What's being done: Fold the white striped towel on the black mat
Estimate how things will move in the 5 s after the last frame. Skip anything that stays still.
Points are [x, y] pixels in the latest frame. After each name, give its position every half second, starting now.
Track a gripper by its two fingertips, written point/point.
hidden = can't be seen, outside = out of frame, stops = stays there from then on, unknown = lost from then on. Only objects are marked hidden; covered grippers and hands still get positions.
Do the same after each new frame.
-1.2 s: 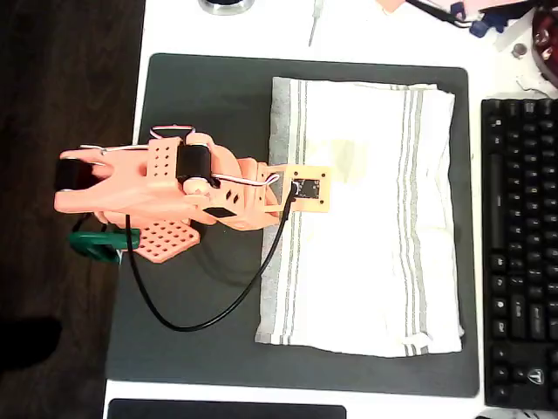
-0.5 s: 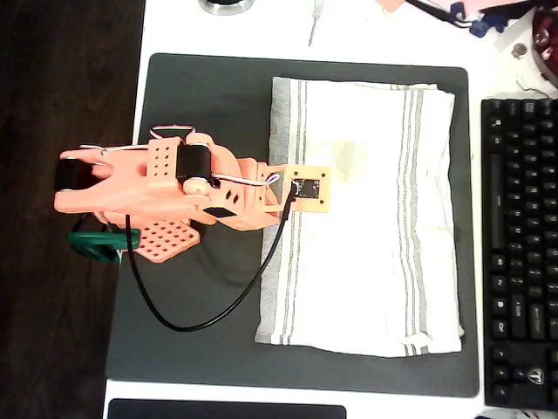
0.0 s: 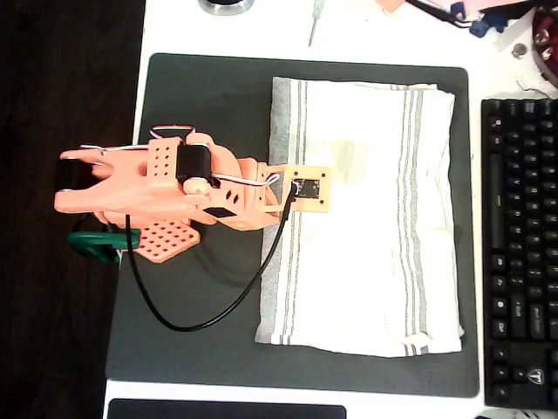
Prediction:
white striped towel: [360, 217] [360, 217] [360, 217] [360, 217] [360, 217] [360, 217] [360, 217] [360, 206] [359, 211] [359, 232] [358, 253]
salmon pink robot gripper: [264, 212]/[264, 203] [264, 207]/[264, 199] [269, 197]/[268, 188] [284, 164]/[282, 155] [320, 100]/[318, 89] [349, 86]/[347, 68] [357, 100]/[358, 83] [356, 80]/[357, 72] [350, 119]/[351, 111] [340, 205]/[343, 198] [330, 291]/[334, 284]

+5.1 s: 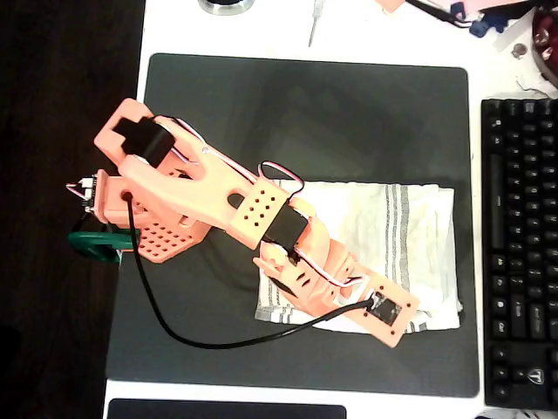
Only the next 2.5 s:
salmon pink robot gripper: [328, 308]/[332, 301] [298, 258]/[304, 244] [268, 219]/[270, 208] [263, 216]/[264, 207] stops

